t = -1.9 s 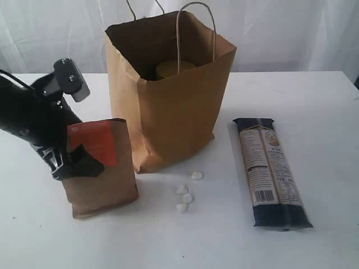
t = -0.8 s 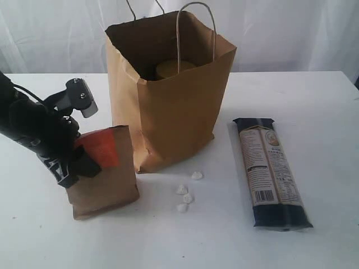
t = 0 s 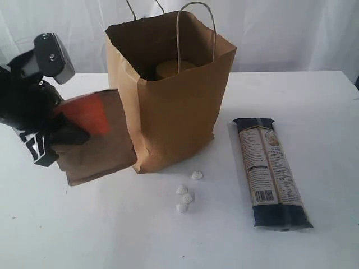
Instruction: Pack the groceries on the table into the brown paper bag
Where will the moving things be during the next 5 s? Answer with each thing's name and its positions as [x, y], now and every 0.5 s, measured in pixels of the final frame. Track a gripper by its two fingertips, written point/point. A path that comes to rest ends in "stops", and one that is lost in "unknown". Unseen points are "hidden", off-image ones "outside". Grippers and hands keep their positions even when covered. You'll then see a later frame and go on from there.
brown pouch with orange label: [94, 137] [82, 75] [73, 2] [126, 4] [153, 6] [134, 5] [145, 15] [155, 36] [162, 61] [164, 66] [164, 66]
robot's left gripper: [81, 82]/[95, 103] [38, 11]/[61, 36] outside outside outside outside outside outside outside outside outside

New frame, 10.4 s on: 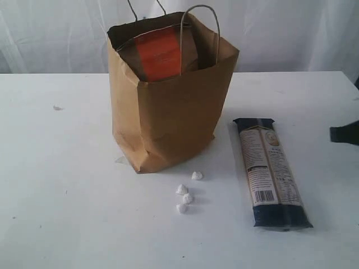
robot's right gripper: outside [223, 193]/[223, 193] [206, 194]/[212, 189] [198, 173]/[217, 164] [183, 177]/[201, 164] [191, 179]/[199, 173] [181, 180]/[186, 176] [181, 229]/[185, 224] [173, 160]/[179, 157] outside outside

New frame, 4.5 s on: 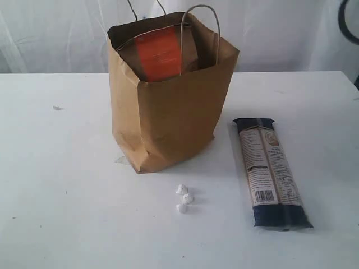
robot's right gripper: outside outside outside outside [156, 12]/[164, 8] [184, 111]/[184, 111] [194, 200]/[194, 200] [189, 212]/[199, 200] [184, 170]/[196, 161] [174, 182]/[186, 174] [172, 194]/[184, 186]

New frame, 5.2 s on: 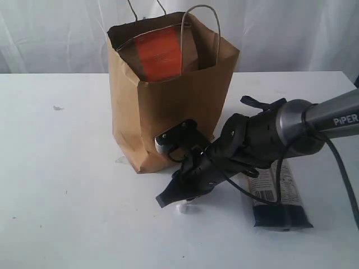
robot's right gripper: [174, 193]/[182, 187] [172, 189]/[178, 185] [160, 190]/[165, 186] [153, 209]/[158, 203] [126, 23]/[133, 22] [139, 40]/[144, 38] [144, 43]/[148, 40] [140, 47]/[152, 40] [197, 108]/[197, 108] [238, 156]/[238, 156] [200, 173]/[210, 163]

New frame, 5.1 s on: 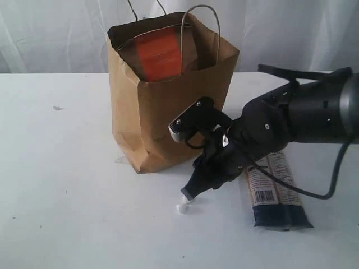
robot's right gripper: [198, 179]/[210, 167] [187, 192]/[201, 183] [188, 196]/[202, 187] [183, 191]/[197, 183] [173, 192]/[187, 181] [177, 197]/[186, 190] [178, 193]/[181, 190] [114, 182]/[118, 177] [101, 98]/[107, 96] [141, 5]/[146, 4] [139, 49]/[143, 48]

